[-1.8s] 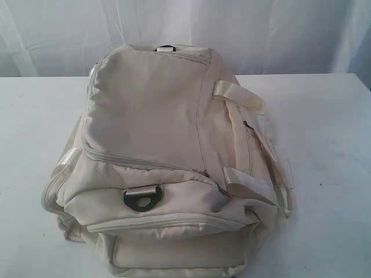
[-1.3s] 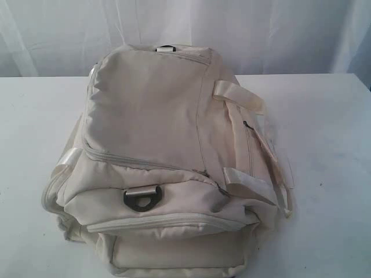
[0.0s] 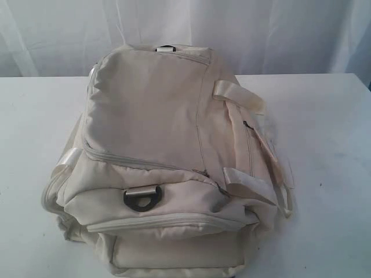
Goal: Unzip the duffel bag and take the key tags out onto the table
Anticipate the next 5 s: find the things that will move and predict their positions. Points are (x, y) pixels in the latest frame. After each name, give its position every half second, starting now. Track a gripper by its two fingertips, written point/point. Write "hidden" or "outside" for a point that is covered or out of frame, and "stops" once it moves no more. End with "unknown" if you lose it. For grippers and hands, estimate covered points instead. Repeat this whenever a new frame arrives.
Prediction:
robot's left gripper: outside outside outside (77, 88)/(78, 88) (127, 105)/(128, 106) (186, 126)/(187, 127) (194, 143)/(194, 144) (194, 142)/(195, 144) (196, 144)/(197, 146) (197, 138)/(202, 156) (196, 105)/(220, 111)
robot's right gripper: outside outside outside (341, 163)/(341, 163) (246, 196)/(246, 196) (223, 210)/(237, 185) (237, 188)/(253, 165) (232, 188)/(246, 168) (254, 130)/(254, 130) (260, 128)/(260, 128) (260, 128)/(260, 128)

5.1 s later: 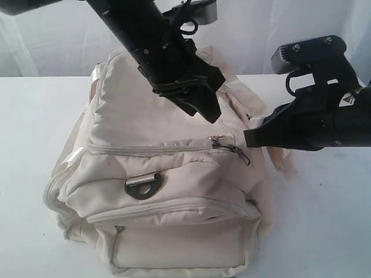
robot's left gripper: (194, 112)/(220, 116) (202, 130)/(229, 132) (210, 145)/(238, 148) (212, 133)/(232, 136) (208, 110)/(228, 113) (172, 136)/(191, 144) (119, 137)/(138, 148) (52, 139)/(74, 154) (56, 137)/(78, 151) (62, 137)/(84, 152) (62, 138)/(84, 152)
robot's right gripper: (260, 128)/(260, 128) (260, 128)/(260, 128) (260, 128)/(260, 128) (260, 128)/(260, 128) (260, 127)/(260, 127) (260, 127)/(260, 127) (260, 130)/(260, 130) (260, 132)/(260, 132) (246, 139)/(277, 122) (150, 215)/(159, 160) (137, 255)/(141, 201)

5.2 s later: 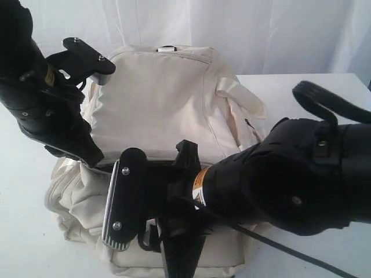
cream duffel bag: (166, 163) (172, 165) (178, 166) (183, 167) (188, 168) (192, 169) (196, 170) (202, 172) (215, 176) (225, 180) (226, 180)
robot's left gripper: (63, 138)/(85, 152) (70, 138)/(92, 151) (80, 135)/(102, 147) (77, 134)/(98, 148) (75, 134)/(96, 148) (75, 134)/(96, 148) (74, 135)/(96, 148) (66, 117)/(89, 130) (60, 121)/(64, 124) (56, 122)/(59, 123) (88, 128)/(90, 129)
robot's right gripper: (145, 242)/(150, 209) (199, 239)/(199, 234) (276, 203)/(276, 199) (292, 219)/(301, 195) (232, 209)/(264, 168) (154, 190)/(178, 148) (153, 184)/(159, 173) (221, 188)/(222, 186) (298, 164)/(299, 163) (308, 158)/(311, 154) (298, 159)/(326, 134)

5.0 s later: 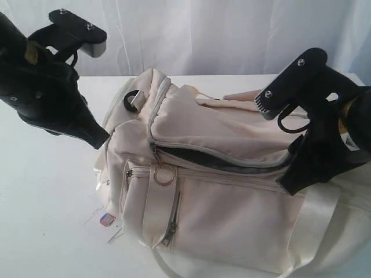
robot's left gripper: (84, 127)/(86, 129) (141, 155)/(150, 155) (157, 176)/(194, 172) (148, 174)/(171, 176) (101, 144)/(104, 145) (140, 153)/(143, 154) (119, 155)/(172, 164) (138, 170)/(187, 182) (139, 165)/(167, 171) (143, 147)/(146, 148) (139, 149)/(142, 150)
robot's right gripper: (298, 159)/(325, 135) (291, 168)/(320, 144) (285, 166)/(314, 145) (283, 166)/(312, 145) (277, 163)/(306, 142) (275, 162)/(304, 142) stops

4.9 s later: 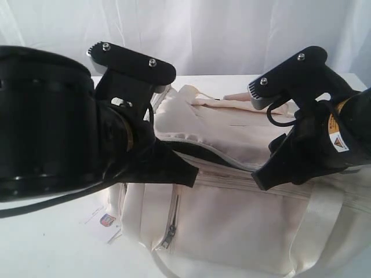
robot's left gripper: (139, 150)/(142, 151) (141, 118)/(144, 119) (130, 133)/(148, 142) (114, 147)/(158, 168) (129, 143)/(145, 150) (135, 119)/(140, 121) (128, 129)/(133, 133) (128, 136)/(132, 140) (122, 127)/(126, 131) (121, 113)/(126, 116) (120, 96)/(124, 99)
robot's right gripper: (274, 162)/(304, 143) (269, 162)/(299, 144) (267, 150)/(299, 132) (268, 151)/(299, 132) (269, 151)/(300, 133) (265, 148)/(296, 129) (264, 155)/(286, 130) (181, 160)/(199, 118) (179, 149)/(189, 130) (186, 152)/(187, 151) (186, 153)/(187, 151)

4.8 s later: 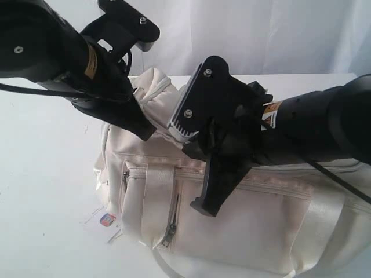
robot's left gripper: (122, 103)/(126, 105) (122, 89)/(126, 91) (123, 88)/(127, 90) (117, 119)/(121, 122) (119, 118)/(123, 121) (120, 118)/(123, 121) (120, 118)/(123, 121) (126, 105)/(130, 108) (121, 90)/(125, 92) (134, 84)/(137, 86) (149, 83)/(152, 85)
robot's right gripper: (186, 153)/(187, 152) (186, 152)/(187, 150) (185, 150)/(186, 149) (172, 164)/(197, 121) (174, 148)/(192, 119) (149, 174)/(163, 140) (166, 160)/(180, 130) (176, 155)/(177, 154) (175, 151)/(176, 149) (176, 155)/(177, 154) (178, 159)/(179, 157)

